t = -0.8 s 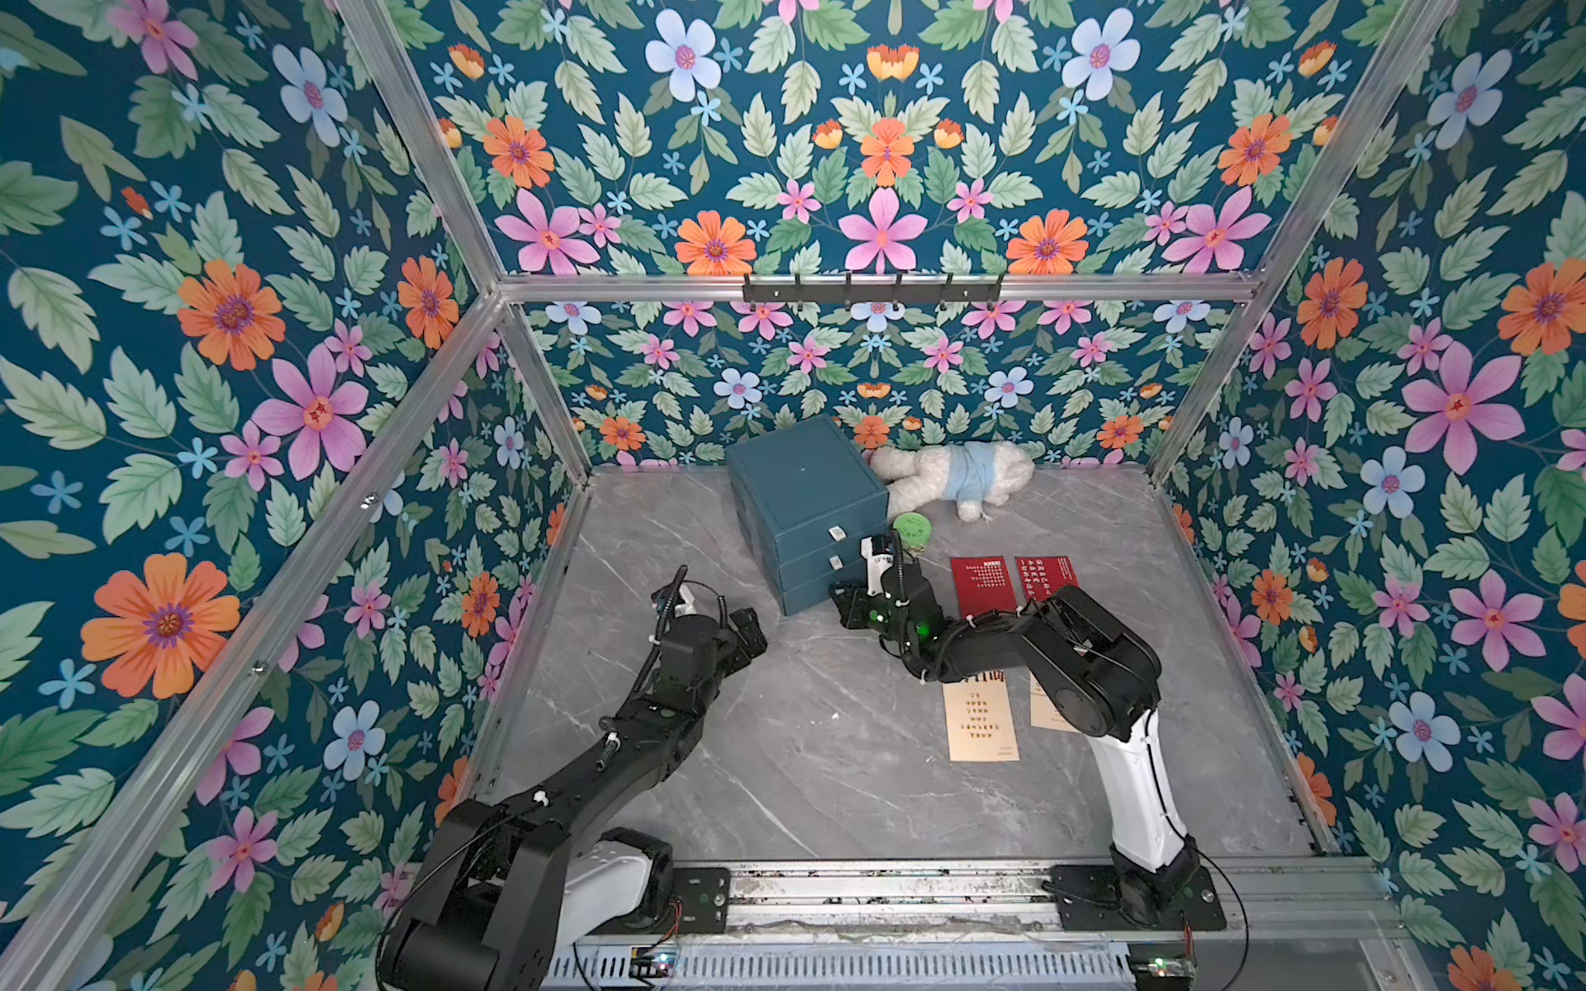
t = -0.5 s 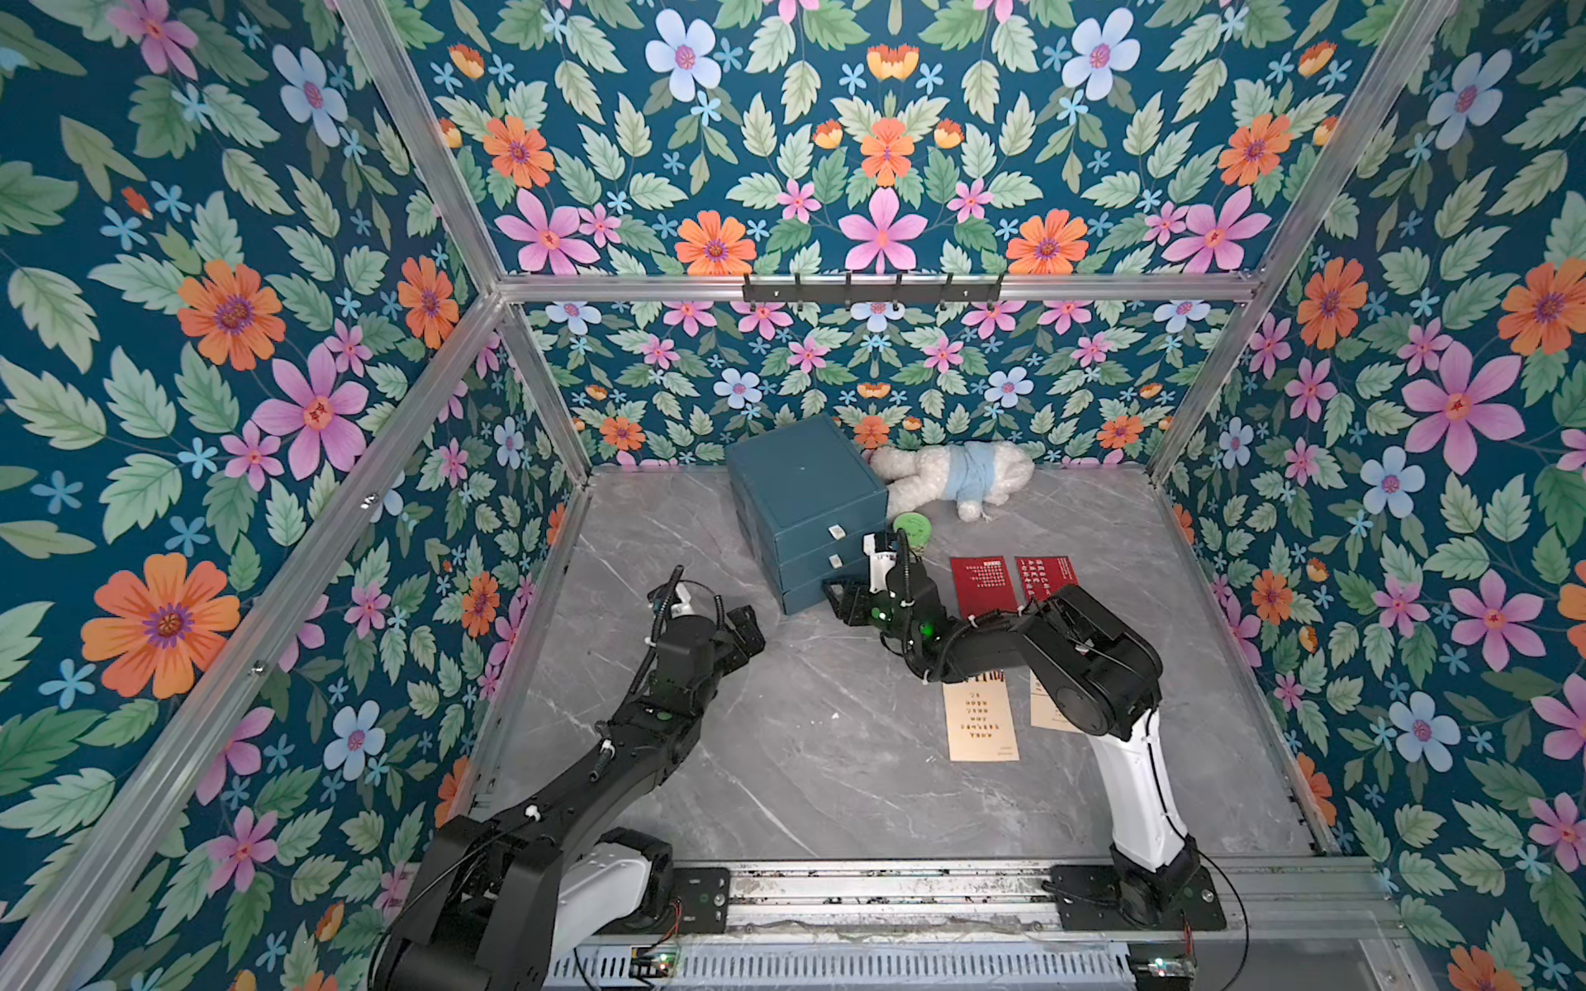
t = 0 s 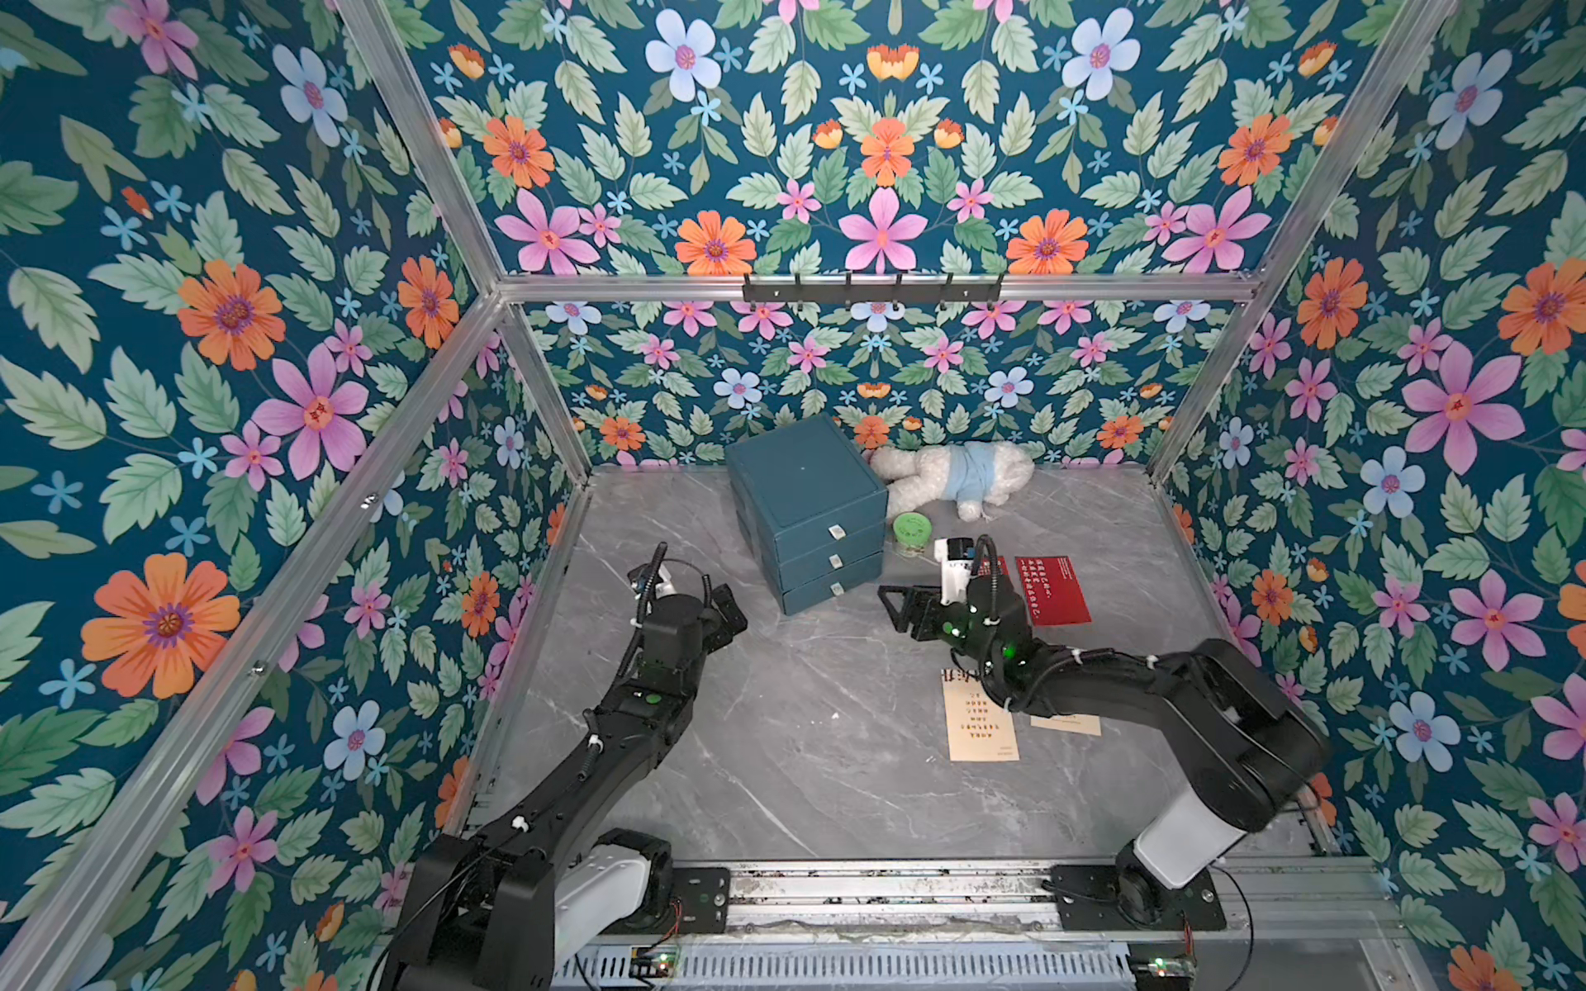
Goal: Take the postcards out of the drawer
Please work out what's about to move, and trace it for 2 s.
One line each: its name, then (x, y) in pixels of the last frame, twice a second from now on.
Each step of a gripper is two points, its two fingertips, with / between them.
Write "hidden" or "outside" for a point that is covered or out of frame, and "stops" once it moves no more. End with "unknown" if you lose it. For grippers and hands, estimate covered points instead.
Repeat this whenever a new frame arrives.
robot's left gripper: (673, 617)/(726, 589) (627, 614)/(684, 588) (590, 627)/(648, 600) (612, 621)/(670, 606) (614, 613)/(674, 599)
robot's right gripper: (881, 590)/(912, 590) (1048, 588)/(1110, 602) (1086, 626)/(1147, 644) (1063, 600)/(1121, 609) (1060, 602)/(1118, 610)

